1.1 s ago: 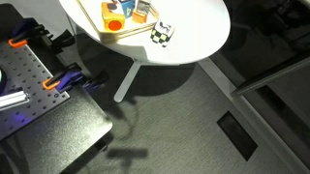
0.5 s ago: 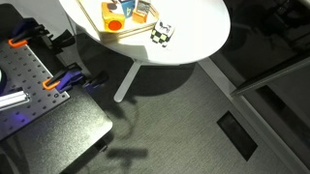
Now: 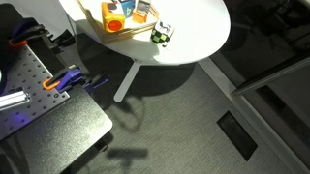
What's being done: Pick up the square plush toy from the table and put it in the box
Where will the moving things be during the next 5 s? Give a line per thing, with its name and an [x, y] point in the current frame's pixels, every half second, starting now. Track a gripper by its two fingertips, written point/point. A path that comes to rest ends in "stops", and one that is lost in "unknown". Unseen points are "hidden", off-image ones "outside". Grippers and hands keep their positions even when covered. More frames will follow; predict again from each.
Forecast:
black robot gripper: outside [163, 0]/[187, 10] [163, 4]/[189, 20] [164, 6]/[188, 24] [164, 5]/[186, 24] [162, 6]/[184, 24] [159, 10]/[180, 26] [156, 15]/[176, 30] [154, 20]/[174, 34] [153, 24]/[173, 36] [155, 25]/[173, 36]

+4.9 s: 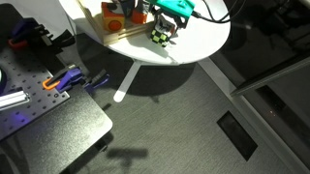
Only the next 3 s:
checkered plush cube: [163, 33] [163, 34] [163, 26] [161, 16] [151, 5] [141, 1] [138, 1]
orange plush cube with red circle: [113, 17] [113, 17] [116, 18] [118, 19] stops
black robot gripper: [155, 25]/[173, 36] [155, 27]/[172, 37] [156, 19]/[171, 28] [155, 9]/[169, 17] [147, 0]/[162, 7] outside outside

